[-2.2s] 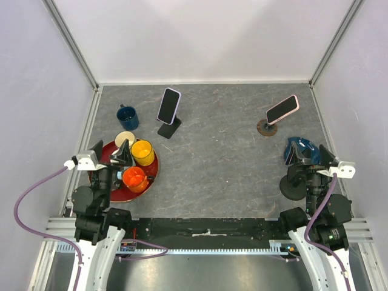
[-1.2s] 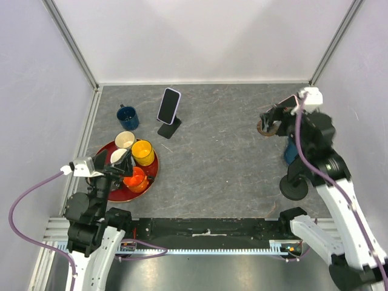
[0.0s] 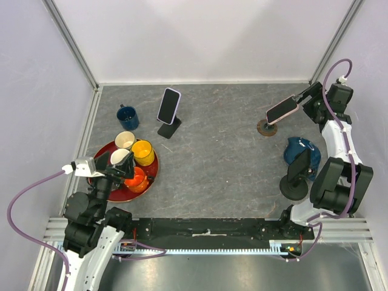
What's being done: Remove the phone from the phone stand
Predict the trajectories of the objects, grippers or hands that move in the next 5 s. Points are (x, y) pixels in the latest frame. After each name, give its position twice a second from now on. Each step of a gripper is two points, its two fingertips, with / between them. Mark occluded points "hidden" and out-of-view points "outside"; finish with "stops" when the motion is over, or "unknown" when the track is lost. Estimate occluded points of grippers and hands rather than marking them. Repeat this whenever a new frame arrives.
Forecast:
phone in pink case: (283, 110) (283, 110) (282, 110) (283, 108) (276, 103) (247, 109) (210, 139) (186, 165) (180, 169) stops
robot's left gripper: (109, 150)/(131, 151) (109, 150)/(131, 151) (109, 150)/(131, 151) (110, 150)/(132, 151) (111, 150)/(133, 151) (116, 149)/(137, 153) (120, 148)/(141, 153) stops
robot's right gripper: (294, 98)/(306, 111) (290, 102)/(298, 111) (289, 107)/(292, 110) (289, 108)/(290, 109) (292, 98)/(294, 99) (254, 105)/(255, 105) (213, 137)/(214, 137) (190, 157)/(191, 157) (182, 161)/(184, 161) (181, 162)/(191, 162) (191, 155)/(207, 153)

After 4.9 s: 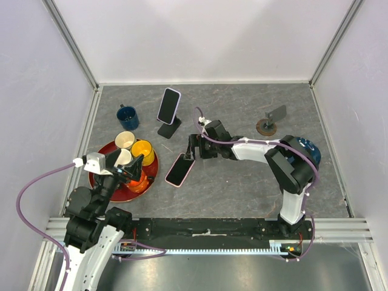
robot's left gripper: (121, 148)/(142, 153) (123, 148)/(144, 152) (125, 148)/(146, 151) (125, 139)/(147, 139) (134, 116)/(156, 116) (157, 99)/(176, 105) (162, 92)/(179, 100) (164, 94)/(180, 102) stops
robot's right gripper: (185, 158)/(200, 156) (214, 124)/(235, 122) (281, 123)/(308, 128) (311, 145)/(335, 156) (312, 146)/(335, 157) (310, 145)/(334, 156) (308, 146)/(331, 155) (306, 146)/(330, 155) stops

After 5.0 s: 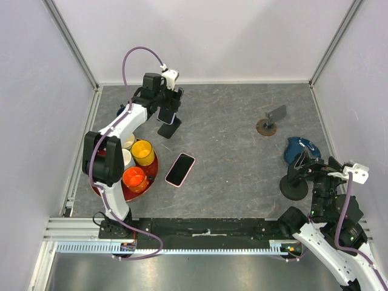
phone in lavender case: (169, 106) (169, 106) (168, 104) (169, 102) (186, 116) (203, 156) (203, 181) (202, 183) (199, 183) stops
robot's left gripper: (163, 96)/(180, 104) (165, 97)/(179, 104) (163, 94)/(178, 100) (161, 90)/(177, 95) (181, 100)/(198, 107) (202, 144)/(218, 153) (200, 168)/(215, 177) (198, 172)/(212, 181) (196, 172)/(210, 182) stops

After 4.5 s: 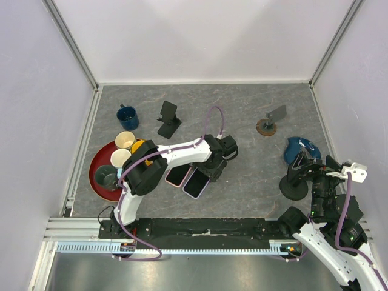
black phone: (299, 165) (299, 165) (299, 165) (299, 165) (299, 165) (299, 165) (299, 165) (299, 165) (298, 165) (295, 164) (278, 156)
black round-base phone stand: (296, 179) (296, 179) (296, 179) (296, 179) (296, 179) (296, 179) (296, 179) (296, 179) (295, 179) (295, 179) (277, 170)
robot's left gripper: (195, 170)/(209, 179) (195, 169)/(210, 179) (198, 164)/(215, 174) (197, 147)/(216, 155) (177, 136)/(197, 145) (157, 144)/(178, 153) (147, 144)/(168, 151) stops
robot's right gripper: (301, 146)/(326, 153) (301, 146)/(326, 153) (301, 146)/(326, 153) (303, 142)/(328, 150) (288, 140)/(316, 145) (280, 130)/(308, 133) (295, 123)/(322, 130) (292, 148)/(317, 154) (288, 160)/(306, 166) (293, 162)/(299, 163) (282, 155)/(284, 155)

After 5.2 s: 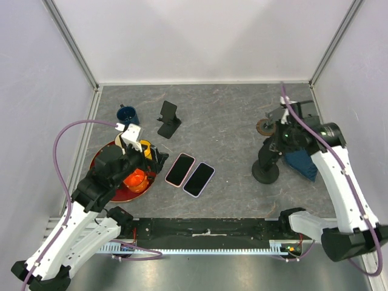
black phone: (268, 149) (226, 124) (218, 120) (217, 119) (217, 119) (217, 119) hidden hidden hidden (222, 123) (223, 124)
black round-base phone stand: (267, 163) (229, 137) (225, 132) (224, 131) (224, 131) (224, 131) (224, 131) (224, 131) (225, 132) (226, 136) (227, 139)
robot's left gripper: (148, 146)/(168, 153) (148, 146)/(168, 153) (149, 147)/(168, 153) (150, 147)/(169, 154) (159, 146)/(178, 151) (192, 128)/(212, 135) (211, 113)/(233, 117) (212, 110)/(231, 113) (219, 112)/(225, 113) (222, 113)/(225, 114) (224, 117)/(226, 118)
robot's right gripper: (271, 148)/(273, 148) (230, 123)/(232, 122) (218, 114)/(221, 113) (208, 111)/(224, 107) (222, 103)/(242, 99) (243, 116)/(257, 117) (239, 122)/(253, 120) (240, 121)/(255, 120) (237, 128)/(252, 124) (224, 137)/(236, 129) (220, 133)/(231, 125)

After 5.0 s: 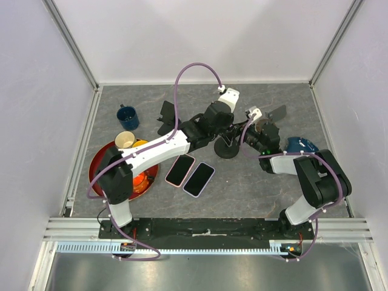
black phone: (222, 124) (219, 123) (216, 122) (215, 122) (213, 122) (213, 125) (214, 127) (214, 127) (213, 127) (211, 127) (204, 127)
black round-base phone stand: (227, 139) (223, 142) (222, 143) (222, 143) (222, 143) (221, 143) stops
robot's left gripper: (224, 117)/(226, 118) (223, 117)/(226, 118) (217, 118)/(219, 120) (212, 119)/(214, 120) (210, 119)/(212, 121) (212, 123)/(215, 124) (214, 126)/(217, 128) (214, 127)/(217, 128) (214, 127)/(217, 128) (212, 127)/(214, 129) (202, 125)/(204, 127)
robot's right gripper: (219, 133)/(230, 126) (220, 134)/(223, 132) (217, 136)/(220, 133) (216, 137)/(218, 134) (215, 136)/(217, 133) (215, 138)/(220, 134) (217, 142)/(226, 135) (217, 137)/(225, 128) (216, 137)/(219, 133) stops

